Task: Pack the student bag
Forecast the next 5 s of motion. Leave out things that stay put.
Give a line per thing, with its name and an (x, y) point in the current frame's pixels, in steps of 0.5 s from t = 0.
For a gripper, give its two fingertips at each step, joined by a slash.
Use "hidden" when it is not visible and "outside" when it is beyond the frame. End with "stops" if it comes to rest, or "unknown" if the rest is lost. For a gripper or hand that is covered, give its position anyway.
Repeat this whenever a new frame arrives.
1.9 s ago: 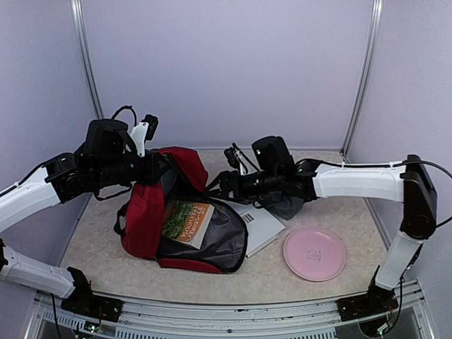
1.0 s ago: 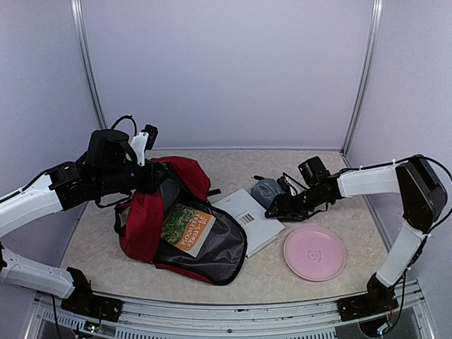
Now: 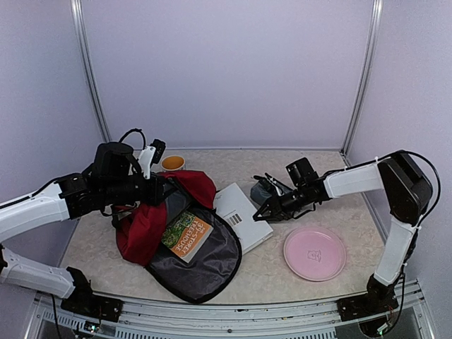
red backpack: (179, 234) (177, 239) (178, 246) (193, 255) (199, 271) (198, 268) (197, 266) (192, 269) (187, 272) stops
orange and green paperback: (186, 236) (184, 241) (182, 272) (201, 269) (200, 272) hidden hidden hidden hidden hidden hidden
large white book: (237, 218) (256, 205) (268, 168) (256, 160) (253, 166) (252, 177) (245, 194) (229, 223) (227, 219) (239, 204) (245, 196)
robot's left gripper: (174, 185)/(176, 186) (175, 189)/(192, 204) (186, 174)/(193, 198) (200, 183)/(215, 208) (222, 234)/(228, 271) (210, 259)/(204, 295) (217, 281)/(207, 317) (217, 289)/(209, 325) (230, 293)/(222, 333) (231, 232)/(236, 269) (184, 159)/(203, 172)
robot's right gripper: (255, 219)/(255, 219) (274, 202)/(274, 202) (289, 167)/(289, 167) (283, 159)/(283, 159) (282, 165)/(282, 165) (280, 182)/(280, 182) (276, 189)/(276, 189) (254, 221)/(254, 221) (247, 215)/(247, 215) (256, 189)/(256, 189) (276, 190)/(276, 190)

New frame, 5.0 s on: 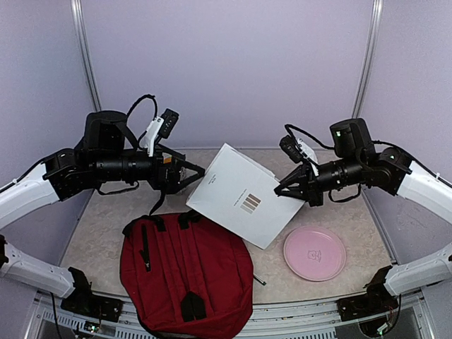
red backpack: (186, 274) (186, 274) (186, 274) (186, 274) (186, 274) (186, 274) (186, 274) (187, 273) (188, 268) (186, 256) (180, 243)
large white book: (245, 196) (237, 204) (230, 203) (230, 194) (236, 186) (245, 179) (270, 170) (282, 173) (275, 179) (278, 181) (279, 195)
robot's left gripper: (186, 161)/(204, 174) (207, 192)/(217, 207) (213, 208)/(214, 214) (200, 192)/(201, 201) (208, 191)/(209, 201) (205, 190)/(214, 223) (214, 257)/(225, 293) (214, 301)/(219, 337) (213, 306)/(213, 309) (207, 228)/(208, 230) (195, 198)/(197, 199)
robot's right gripper: (276, 190)/(276, 190) (268, 200)/(268, 200) (268, 199)/(267, 191) (280, 212)/(275, 185) (278, 207)/(272, 199) (285, 195)/(285, 194) (306, 180)/(306, 180) (309, 183)/(309, 183) (305, 191)/(305, 190) (319, 176)/(319, 175) (320, 205)/(320, 204)

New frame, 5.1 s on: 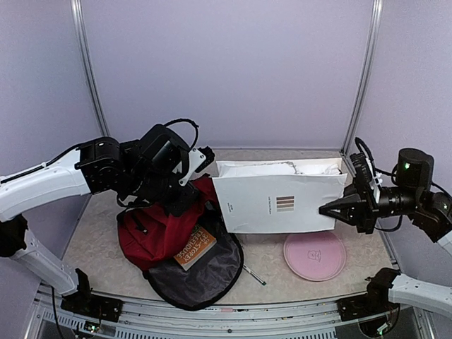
red backpack: (179, 242) (179, 240) (181, 236) (186, 231) (186, 228) (186, 227) (186, 227) (186, 227) (186, 227) (180, 226) (179, 228)
large white book: (279, 197) (226, 232) (217, 234) (199, 229) (188, 233) (183, 235) (183, 236) (184, 236) (183, 236) (175, 233) (173, 235)
grey fabric pouch: hidden (278, 198) (278, 198) (278, 198) (278, 198) (277, 197) (276, 196) (273, 203) (230, 227) (195, 234) (186, 228)
robot's left gripper: (194, 196)/(195, 197) (193, 192)/(194, 193) (194, 188)/(195, 189) (201, 177)/(203, 178) (185, 166)/(187, 167) (182, 165)/(184, 165) (183, 167)/(184, 168) (185, 168)/(186, 169) (181, 166)/(183, 167) (186, 172)/(187, 172) (192, 176)/(193, 177)
robot's right gripper: (319, 208)/(319, 207) (266, 246)/(266, 245) (246, 229)/(246, 229) (211, 222)/(211, 221) (213, 247)/(205, 219) (261, 173)/(279, 146) (273, 199)/(291, 190) (280, 200)/(280, 200) (245, 231)/(245, 231) (207, 230)/(207, 230) (186, 228)/(186, 228)

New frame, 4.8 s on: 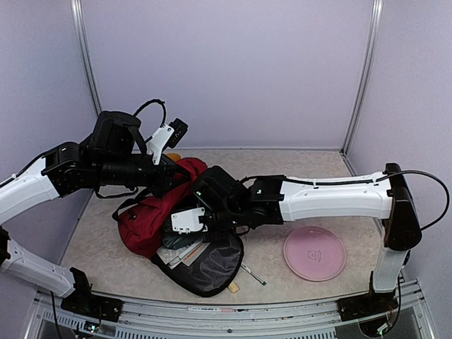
red backpack: (179, 227) (179, 229) (179, 229) (179, 228) (179, 225) (202, 217) (219, 214) (227, 215) (228, 213) (234, 212) (229, 210)
large white book: (173, 234) (174, 236) (175, 236) (175, 236) (177, 234) (209, 221) hidden hidden hidden hidden hidden
grey fabric pouch: (186, 227) (186, 230) (187, 231) (187, 231) (188, 229) (223, 232) (249, 238) (254, 238) (256, 237) (260, 235) (256, 228)
robot's left gripper: (190, 176)/(191, 176) (192, 178)/(194, 179) (181, 172)/(183, 173) (181, 171)/(183, 172) (179, 168)/(181, 169) (201, 174)/(219, 189) (188, 172)/(210, 197) (185, 240)/(200, 269) (197, 246)/(197, 248) (209, 236)/(209, 236) (213, 236)/(213, 236)
robot's right gripper: (193, 224)/(193, 224) (185, 233)/(184, 225) (202, 239)/(202, 199) (232, 239)/(244, 220) (227, 232)/(227, 232) (248, 191)/(248, 191) (263, 184)/(263, 184) (270, 178)/(278, 179) (290, 188)/(297, 187) (281, 258)/(287, 254) (262, 235)/(266, 233)

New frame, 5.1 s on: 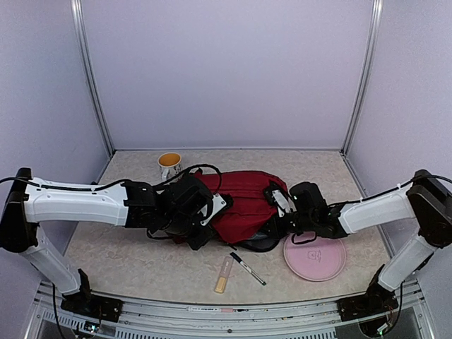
red backpack: (227, 209) (220, 205) (219, 204) (219, 204) (220, 205) (224, 209) (227, 213) stops
grey fabric pouch: (254, 226) (251, 215) (251, 216) (251, 216) (252, 217) (256, 220) (260, 223) (260, 223) (260, 223) (261, 227) (260, 227)
robot's left gripper: (212, 233)/(213, 234) (210, 223)/(211, 223) (212, 222)/(212, 223) (214, 222)/(214, 222) (216, 221)/(217, 221) (226, 222)/(226, 222) (225, 229)/(225, 229) (225, 229)/(226, 230) (222, 229)/(223, 229) (203, 229)/(204, 229) (204, 233)/(204, 234)
robot's right gripper: (256, 227)/(259, 225) (261, 203)/(268, 199) (243, 247)/(248, 241) (226, 235)/(231, 231) (239, 229)/(239, 229) (253, 230)/(253, 230) (254, 245)/(259, 239) (254, 245)/(255, 243) (261, 239)/(261, 239) (299, 217)/(299, 217) (270, 240)/(272, 238)

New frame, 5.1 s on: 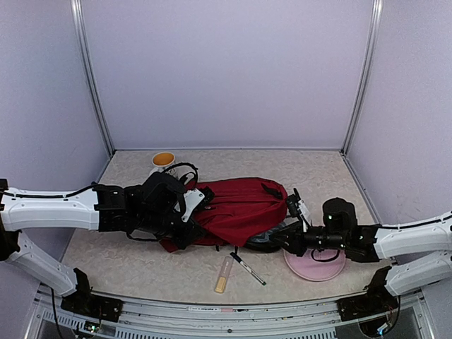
red backpack: (227, 213) (227, 218) (222, 222) (215, 211) (210, 205) (207, 209) (203, 210) (194, 211) (188, 222) stops
grey fabric pouch: (260, 227) (261, 231) (260, 231) (260, 222) (249, 219) (236, 225) (226, 222) (223, 216) (222, 230) stops
robot's left gripper: (204, 233)/(204, 234) (205, 242)/(223, 269) (264, 214)/(283, 234) (262, 199)/(263, 200) (233, 148)/(234, 149) (239, 168)/(240, 169) (245, 185)/(246, 185) (216, 150)/(217, 151) (206, 187)/(207, 188) stops
robot's right gripper: (271, 236)/(274, 234) (282, 223)/(288, 224) (279, 223)/(285, 224) (284, 213)/(291, 214) (281, 206)/(289, 210) (261, 224)/(266, 227) (239, 206)/(239, 206) (224, 187)/(224, 187) (233, 215)/(243, 214) (247, 232)/(258, 232) (236, 234)/(236, 234)

